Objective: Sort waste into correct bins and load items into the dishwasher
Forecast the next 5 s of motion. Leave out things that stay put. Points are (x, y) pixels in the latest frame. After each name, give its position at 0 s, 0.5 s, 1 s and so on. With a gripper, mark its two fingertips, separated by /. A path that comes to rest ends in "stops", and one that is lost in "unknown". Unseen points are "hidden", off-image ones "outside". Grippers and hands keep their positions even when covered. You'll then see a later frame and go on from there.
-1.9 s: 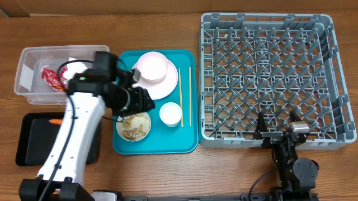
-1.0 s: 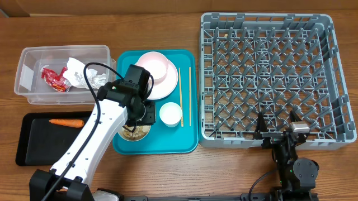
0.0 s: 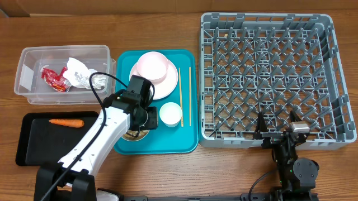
white bowl: (134, 125) (134, 125) (134, 125) (134, 125) (131, 121) (128, 116) (121, 110) (98, 106) (76, 107) (63, 111) (60, 118)
rice and peanut scraps: (134, 126) (134, 126) (134, 126) (134, 126) (131, 122) (128, 117) (121, 111) (98, 108) (76, 110) (64, 115) (62, 124)
left gripper: (155, 122)/(143, 122) (156, 123)/(143, 123) (157, 124)/(144, 124) (153, 126)/(147, 125) (150, 121)/(145, 121) (148, 115)/(142, 115) (141, 108)/(136, 108) (118, 100)/(113, 101) (93, 98)/(88, 100) (73, 99)/(69, 103) (64, 107)/(60, 111)

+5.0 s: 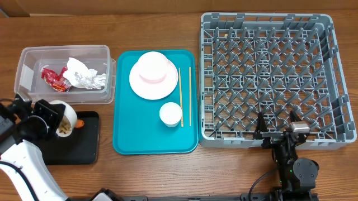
white bowl: (60, 118) (54, 119) (52, 120) (53, 118) (55, 116) (57, 113) (60, 111) (56, 114) (52, 120) (84, 105) (123, 111)
rice and peanut scraps: (62, 124) (58, 132) (60, 141) (63, 146) (64, 145) (65, 143) stops
left gripper: (64, 107)/(60, 111) (56, 109)/(53, 113) (53, 110)/(50, 115) (54, 110)/(52, 114) (56, 109)/(54, 113) (57, 108)/(56, 112) (57, 108)/(59, 111) (53, 112)/(55, 115) (48, 118)/(50, 121) (87, 99)/(85, 104) (136, 105)/(133, 108)

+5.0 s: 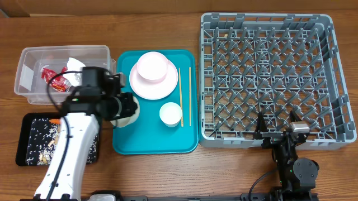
white bowl: (123, 111) (131, 117) (138, 122) (137, 120) stops
white cup: (171, 114) (171, 114) (171, 114) (171, 114) (171, 114) (171, 114) (171, 114) (171, 114) (171, 114) (169, 112) (188, 96)
left gripper: (136, 105)/(133, 108) (146, 111)/(141, 112) (154, 114)/(149, 115) (158, 107)/(151, 109) (162, 100)/(153, 102) (166, 96)/(155, 98) (167, 101)/(156, 102) (169, 106)/(157, 107) (169, 110)/(157, 111) (162, 109)/(157, 109) (179, 93)/(177, 95)
right gripper: (261, 112)/(293, 111) (261, 112)/(293, 111) (261, 112)/(292, 111) (260, 112)/(290, 112) (260, 112)/(287, 112) (260, 111)/(286, 112) (264, 108)/(291, 109) (267, 105)/(295, 106) (268, 104)/(296, 106) (263, 107)/(291, 108) (233, 114)/(242, 104)

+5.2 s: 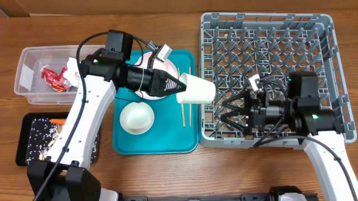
white cup: (196, 89) (204, 94) (208, 99) (207, 99) (207, 86) (245, 72) (248, 84) (244, 94) (242, 101) (239, 107) (237, 111)
left gripper: (186, 86)/(185, 89) (193, 89)/(191, 93) (197, 92)/(195, 96) (196, 93)/(195, 97) (180, 84)/(177, 88) (173, 83)/(170, 86) (171, 83)/(168, 87) stops
right gripper: (221, 117)/(223, 103) (216, 124)/(222, 93) (215, 118)/(220, 88) (214, 114)/(219, 88) (212, 98)/(222, 82) (243, 83)/(255, 71) (243, 94)/(255, 81) (238, 101)/(252, 89) (234, 105)/(250, 97) (231, 108)/(248, 103) (230, 111)/(246, 106)

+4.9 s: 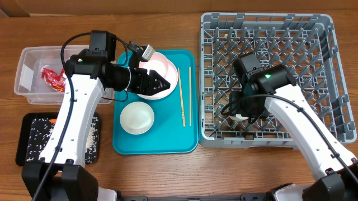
white bowl: (137, 118) (137, 118) (137, 118) (137, 118) (138, 118) (139, 118) (140, 117) (144, 117) (146, 114) (152, 101) (169, 104)
white cup: (238, 111) (231, 111) stops
left gripper: (170, 84)/(167, 88) (170, 85)/(167, 89) (152, 90)/(144, 92) (142, 97)/(129, 98) (138, 106)/(124, 107) (135, 110)/(123, 112) (133, 114)/(123, 116) (131, 115)/(126, 116) (133, 112)/(127, 113) (138, 98)/(133, 99) (154, 99)/(149, 99)
right gripper: (231, 111)/(248, 106) (225, 109)/(241, 104) (220, 101)/(242, 98) (214, 96)/(241, 94) (213, 97)/(241, 94) (213, 98)/(241, 95) (213, 98)/(241, 95) (213, 98)/(240, 95) (211, 95)/(237, 93) (205, 86)/(223, 83) (182, 95)/(194, 92)

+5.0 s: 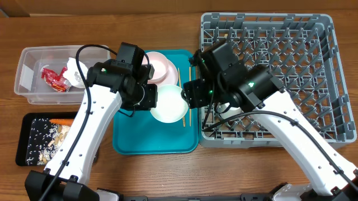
white bowl: (169, 104) (170, 104) (171, 102) (172, 99) (176, 98) (180, 92) (188, 79) (207, 34) (219, 23) (230, 21) (239, 20)
left gripper: (154, 99)/(149, 99) (156, 99)/(150, 99) (157, 97)/(151, 97) (158, 95)/(152, 95) (161, 93)/(155, 93) (168, 80)/(160, 82) (175, 68)/(164, 71) (179, 57)/(167, 61) stops
right gripper: (182, 95)/(194, 92) (182, 98)/(194, 94) (183, 98)/(194, 95) (185, 99)/(194, 96) (190, 97)/(195, 95) (194, 92)/(200, 90) (200, 78)/(205, 76) (212, 27)/(217, 26) (221, 16)/(226, 15) (229, 16)/(234, 14) (235, 15)/(241, 13)

